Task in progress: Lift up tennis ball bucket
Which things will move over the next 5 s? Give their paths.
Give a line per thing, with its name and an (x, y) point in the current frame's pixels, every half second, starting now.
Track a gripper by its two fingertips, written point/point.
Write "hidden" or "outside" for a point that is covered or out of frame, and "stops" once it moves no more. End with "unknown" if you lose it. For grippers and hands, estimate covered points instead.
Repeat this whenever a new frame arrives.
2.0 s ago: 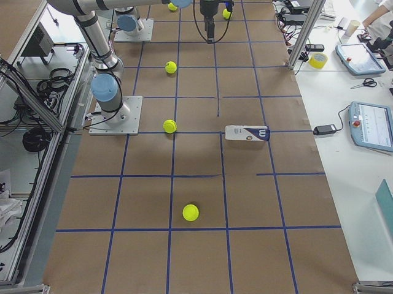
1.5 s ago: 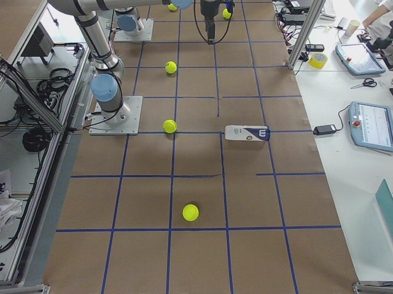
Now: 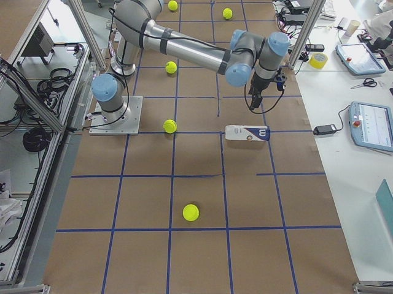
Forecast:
white and blue tennis ball can: (247, 133) (247, 133) (247, 133) (247, 133) (247, 133) (248, 130) (247, 114) (245, 89) (240, 74) (232, 65) (226, 58)
robot's right gripper: (250, 94)/(251, 108) (252, 115)/(253, 129) (250, 122)/(250, 136) (245, 126)/(245, 140) (244, 128)/(245, 141) (244, 129)/(244, 139) (243, 120)/(245, 128) (241, 89)/(246, 96) (234, 67)/(241, 72) (226, 56)/(233, 59) (219, 59)/(228, 60)

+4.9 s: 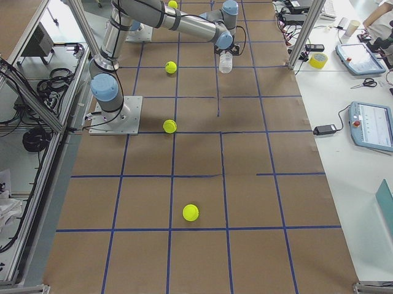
white and blue tennis ball can: (227, 58) (224, 58) (221, 59) (219, 58) (218, 57) (215, 57) (209, 57) stops
robot's left gripper: outside outside outside outside outside outside outside (210, 4)/(213, 5) (209, 19)/(212, 17) (208, 32)/(210, 30) (208, 39)/(210, 37)
robot's right gripper: (220, 59)/(229, 59) (215, 60)/(224, 60) (214, 62)/(223, 62) (210, 59)/(223, 59) (210, 58)/(223, 57) (212, 46)/(227, 46) (216, 37)/(232, 40) (218, 39)/(234, 44) (218, 41)/(232, 48) (215, 38)/(225, 48) (212, 38)/(216, 49)

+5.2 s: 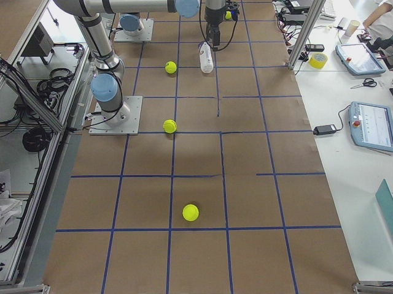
white and blue tennis ball can: (206, 58) (206, 58) (206, 58) (212, 53) (218, 48) (226, 39) (233, 30) (237, 27) (237, 31) (237, 35) (233, 35)
robot's left gripper: (207, 41)/(209, 38) (203, 44)/(206, 42) (201, 47)/(203, 45) (203, 48)/(204, 47) (220, 36)/(220, 36) (233, 22)/(233, 22) (238, 15)/(238, 15) (238, 19)/(238, 19) (240, 26)/(240, 26) (239, 28)/(239, 29) (237, 19)/(239, 27)

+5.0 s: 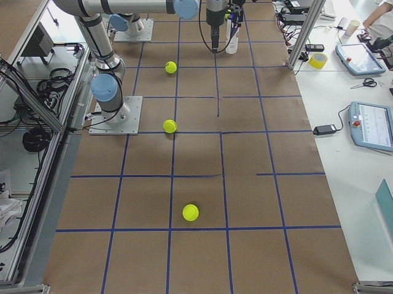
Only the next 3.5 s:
robot's left gripper: (236, 18)/(239, 26) (236, 10)/(238, 19) (237, 11)/(239, 20) (237, 7)/(239, 14) outside outside outside outside

